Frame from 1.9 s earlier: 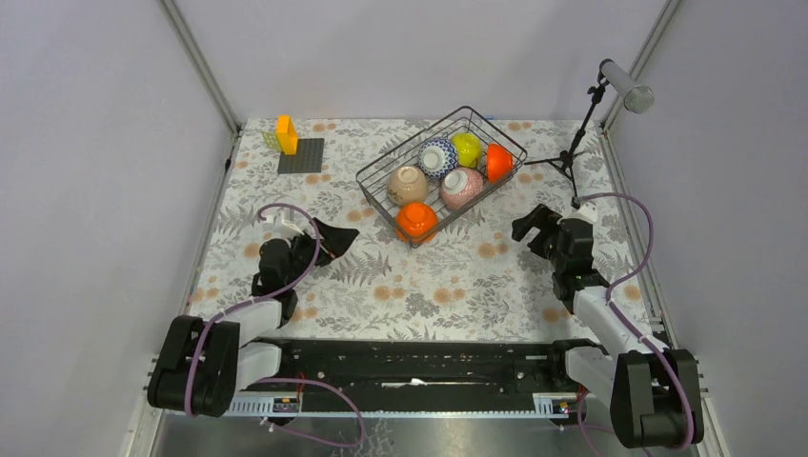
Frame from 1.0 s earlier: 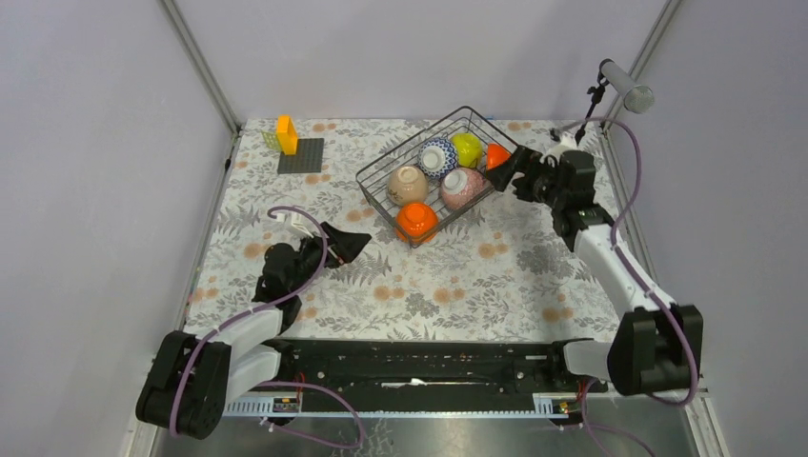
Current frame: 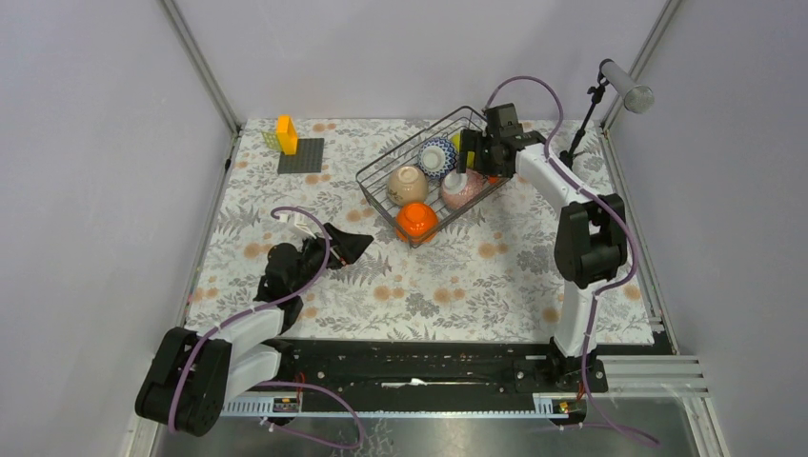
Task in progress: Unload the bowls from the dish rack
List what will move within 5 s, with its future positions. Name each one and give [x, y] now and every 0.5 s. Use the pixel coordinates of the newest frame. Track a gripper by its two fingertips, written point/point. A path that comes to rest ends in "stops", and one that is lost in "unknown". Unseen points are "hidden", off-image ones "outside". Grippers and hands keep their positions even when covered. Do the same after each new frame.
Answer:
pink patterned bowl: [461, 188] [460, 189] [460, 189] [457, 191] [454, 182] [443, 179] [431, 176] [413, 178] [406, 185] [401, 191] [397, 199]
robot's left gripper: [355, 241]/[372, 236] [355, 242]/[372, 237] [355, 242]/[372, 237] [354, 241]/[371, 236] [353, 240]/[370, 235] [354, 238]/[370, 233] [370, 209]/[374, 204] [383, 194]/[375, 189] [393, 191]/[384, 189] [390, 192]/[390, 192] [391, 197]/[391, 197]
robot's right gripper: [458, 171]/[490, 174] [453, 174]/[483, 177] [451, 176]/[476, 179] [446, 179]/[472, 180] [446, 172]/[472, 172] [447, 170]/[472, 171] [433, 166]/[453, 170] [424, 166]/[434, 171] [419, 175]/[425, 179] [419, 177]/[422, 183] [421, 183]/[431, 188]

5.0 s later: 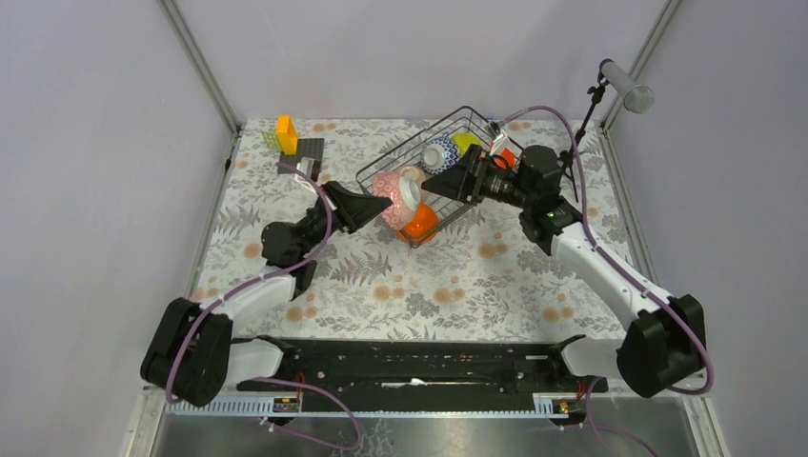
pink patterned bowl: [396, 199] [339, 198] [324, 207] [309, 216] [301, 215] [299, 211] hidden [299, 211] stops
robot's left gripper: [391, 197]/[391, 197] [353, 188]/[353, 188] [318, 201]/[318, 201] [320, 210]/[320, 210] [308, 216]/[325, 205] [318, 210]/[341, 191] [347, 222]/[369, 209] [358, 244]/[377, 240] [363, 237]/[379, 237] [368, 236]/[382, 238] [372, 236]/[384, 238]
robot's right gripper: [422, 184]/[434, 188] [454, 186]/[484, 188] [468, 187]/[501, 188] [469, 191]/[503, 192] [467, 193]/[501, 193] [462, 195]/[496, 196] [448, 183]/[480, 182] [435, 167]/[465, 166] [438, 156]/[468, 158] [437, 156]/[464, 158] [436, 155]/[457, 158]

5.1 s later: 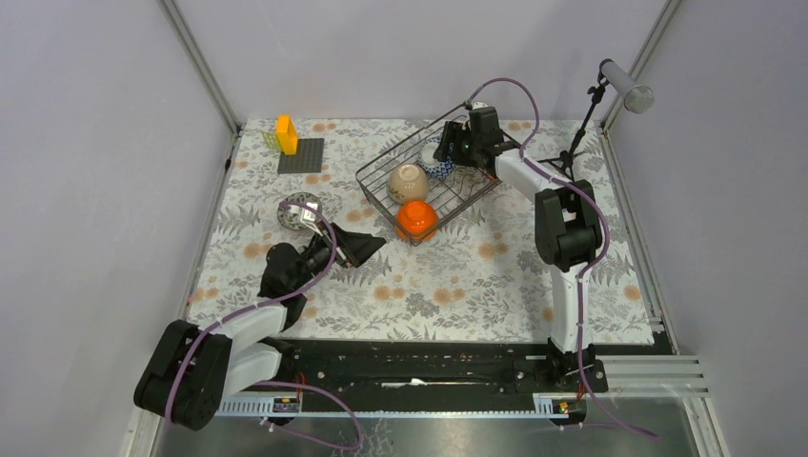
blue and white patterned bowl: [437, 158] [437, 153] [435, 154] [426, 166] [418, 172] [413, 180] [410, 182] [397, 176] [357, 173] [311, 186] [305, 199]
robot's left gripper: [373, 235]/[385, 238] [373, 234]/[385, 239] [374, 234]/[385, 236] [385, 196]/[395, 191] [393, 191]/[396, 184] [401, 183]/[401, 180] [404, 177]/[404, 177] [403, 173]/[403, 173] [363, 159]/[363, 159] [326, 172]/[326, 172] [324, 185]/[325, 185]
robot's right gripper: [435, 155]/[457, 158] [435, 154]/[456, 157] [438, 154]/[458, 157] [432, 165]/[449, 169] [427, 171]/[441, 177] [424, 175]/[435, 183] [421, 168]/[431, 179] [427, 171]/[444, 179] [448, 174]/[474, 175] [453, 178]/[481, 178] [455, 178]/[484, 176]

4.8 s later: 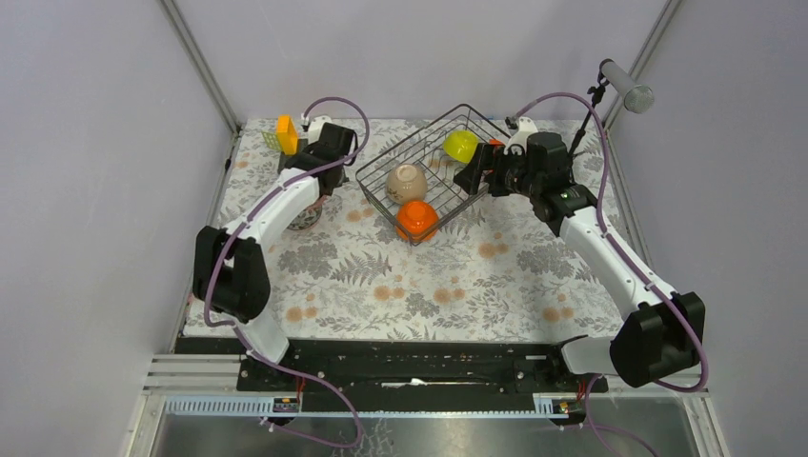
blue and white patterned bowl: [307, 193] [303, 207] [302, 210] [301, 209] [298, 208] hidden [298, 208] stops
robot's left gripper: [326, 180]/[326, 180] [320, 193]/[321, 193] [315, 200]/[318, 199] [306, 204]/[320, 202] [319, 192]/[351, 183] [348, 210]/[375, 197] [351, 220]/[373, 199] [361, 221]/[383, 201] [367, 225]/[392, 211] [367, 222]/[393, 209] [368, 216]/[393, 206]
robot's right gripper: [455, 178]/[484, 177] [457, 177]/[486, 175] [457, 178]/[486, 175] [457, 180]/[486, 177] [462, 177]/[493, 179] [469, 181]/[500, 188] [484, 183]/[518, 190] [462, 188]/[493, 188] [427, 196]/[453, 190] [421, 205]/[443, 199] [424, 203]/[446, 197]

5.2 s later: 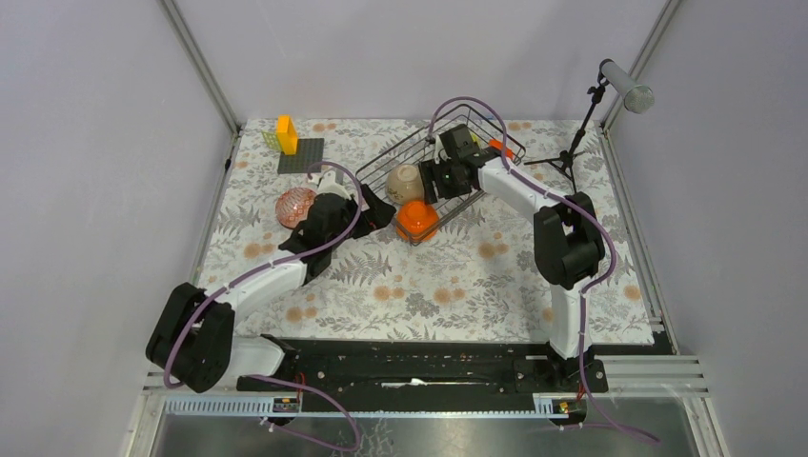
robot's left gripper: [369, 218]/[394, 208] [368, 220]/[394, 210] [363, 215]/[389, 205] [356, 169]/[376, 159] [369, 165]/[386, 157] [371, 168]/[388, 160] [373, 170]/[390, 163] [373, 170]/[390, 163] [372, 171]/[390, 164] [371, 173]/[389, 166] [377, 175]/[396, 168]
robot's right gripper: [426, 202]/[447, 196] [415, 197]/[443, 193] [418, 176]/[448, 183] [409, 166]/[435, 179] [409, 170]/[434, 184] [408, 169]/[432, 185] [406, 166]/[428, 184] [409, 168]/[429, 185] [413, 173]/[434, 187] [413, 179]/[432, 191] [407, 188]/[436, 193]

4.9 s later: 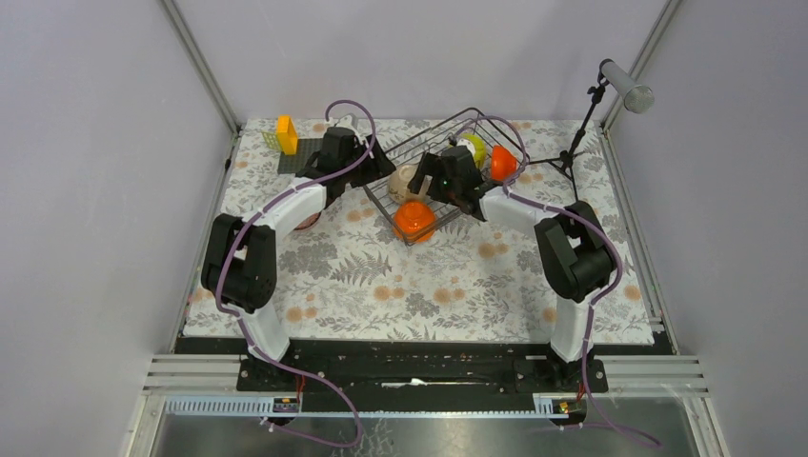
beige bowl: [408, 184] [408, 184] [408, 184] [408, 183] [408, 182] [408, 182] [409, 182] [413, 181] [422, 180] [426, 180] [431, 181]
robot's left gripper: [375, 174]/[394, 167] [378, 177]/[398, 170] [357, 199]/[380, 188] [356, 217]/[380, 204] [362, 221]/[384, 209] [364, 222]/[386, 211] [363, 221]/[385, 210] [352, 222]/[375, 211] [351, 221]/[374, 210] [357, 227]/[379, 217] [372, 226]/[377, 223]
robot's right gripper: [409, 185]/[438, 193] [405, 197]/[434, 191] [411, 216]/[438, 207] [404, 214]/[428, 206] [402, 214]/[430, 207] [410, 207]/[439, 202] [394, 174]/[417, 169] [388, 181]/[391, 181] [403, 179]/[408, 178] [392, 184]/[422, 174] [420, 203]/[448, 197]

